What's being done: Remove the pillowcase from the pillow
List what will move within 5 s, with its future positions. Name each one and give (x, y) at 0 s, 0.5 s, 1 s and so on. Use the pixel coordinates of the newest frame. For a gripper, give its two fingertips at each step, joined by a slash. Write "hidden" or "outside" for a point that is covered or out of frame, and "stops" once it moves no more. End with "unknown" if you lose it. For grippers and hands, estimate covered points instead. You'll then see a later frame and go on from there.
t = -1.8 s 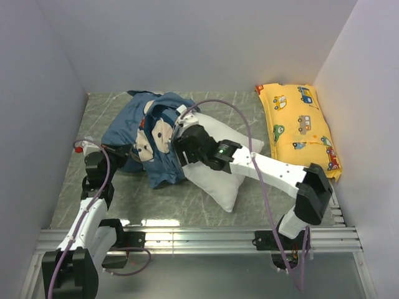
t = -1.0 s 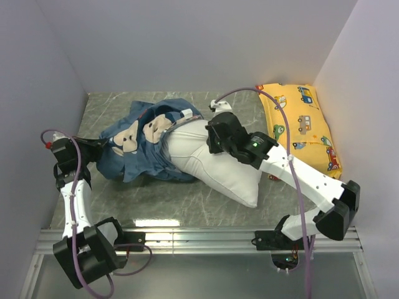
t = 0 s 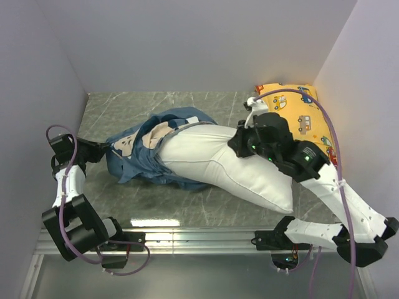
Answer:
white pillow: (218, 161) (224, 161) (212, 155) (211, 154) (210, 153) (187, 172) (198, 167) (199, 160) (201, 155) stops
blue printed pillowcase: (154, 147) (162, 151) (153, 142) (152, 141) (152, 141) (122, 152) (141, 161) (143, 156) (148, 144) (144, 139) (148, 129)
robot's left gripper: (107, 145)/(107, 145) (99, 131)/(106, 116) (127, 144)/(142, 137) (134, 168)/(147, 158) (146, 152)/(146, 152) (122, 121)/(122, 121) (159, 127)/(159, 127) (156, 108)/(170, 104) (145, 111)/(161, 108) (157, 154)/(172, 150) (136, 143)/(136, 143)
robot's right gripper: (231, 141)/(231, 141) (234, 142)/(234, 142) (222, 137)/(222, 137) (221, 135)/(221, 135) (220, 136)/(220, 136) (204, 149)/(204, 149) (208, 139)/(217, 139) (215, 115)/(231, 113) (198, 150)/(215, 144) (197, 144)/(200, 143) (215, 131)/(215, 131)

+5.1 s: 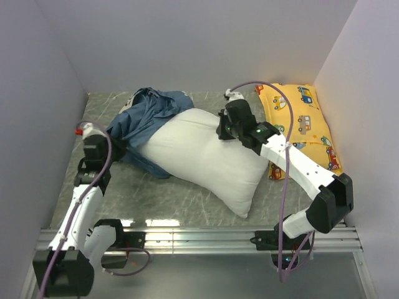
white pillow: (200, 153) (202, 159) (201, 165) (203, 165) (208, 162) (216, 147) (215, 153) (217, 148) (218, 147) (225, 149) (239, 149)
blue printed pillowcase: (148, 128) (150, 133) (150, 133) (150, 132) (150, 135) (148, 152) (146, 150) (153, 137) (154, 133) (156, 133) (170, 127)
robot's left gripper: (126, 142)/(126, 142) (138, 147)/(138, 147) (138, 147)/(138, 147) (141, 145)/(141, 145) (144, 146)/(144, 146) (134, 140)/(134, 140) (131, 129)/(140, 121) (110, 142)/(127, 131) (105, 153)/(118, 139) (105, 138)/(105, 138) (84, 139)/(84, 138)
robot's right gripper: (219, 131)/(219, 131) (213, 137)/(227, 135) (187, 160)/(205, 150) (193, 139)/(215, 131) (165, 177)/(181, 162) (200, 146)/(200, 146) (200, 148)/(200, 148) (196, 134)/(196, 134) (197, 135)/(197, 135) (204, 137)/(204, 137) (232, 129)/(232, 129)

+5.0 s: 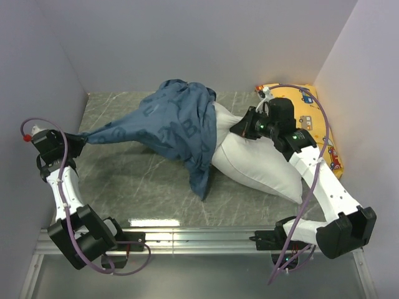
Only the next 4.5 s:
white pillow: (240, 149) (237, 151) (233, 151) (227, 149) (229, 146) (235, 134) (228, 139) (216, 158) (213, 158) (211, 159)
blue printed pillowcase: (171, 126) (172, 137) (173, 141) (156, 138) (144, 150) (144, 151) (151, 150) (146, 153) stops
robot's left gripper: (85, 139)/(86, 136) (116, 121)/(131, 114) (155, 139)/(171, 137) (120, 129)/(120, 129) (99, 140)/(99, 140) (101, 147)/(101, 147) (115, 142)/(115, 142) (108, 142)/(123, 134) (121, 151)/(137, 146) (122, 155)/(140, 152)
robot's right gripper: (232, 129)/(232, 129) (225, 133)/(225, 133) (217, 135)/(217, 135) (220, 133)/(220, 133) (237, 128)/(237, 128) (247, 111)/(247, 111) (237, 112)/(237, 112) (201, 129)/(203, 129) (204, 119)/(217, 120) (238, 152)/(255, 154)

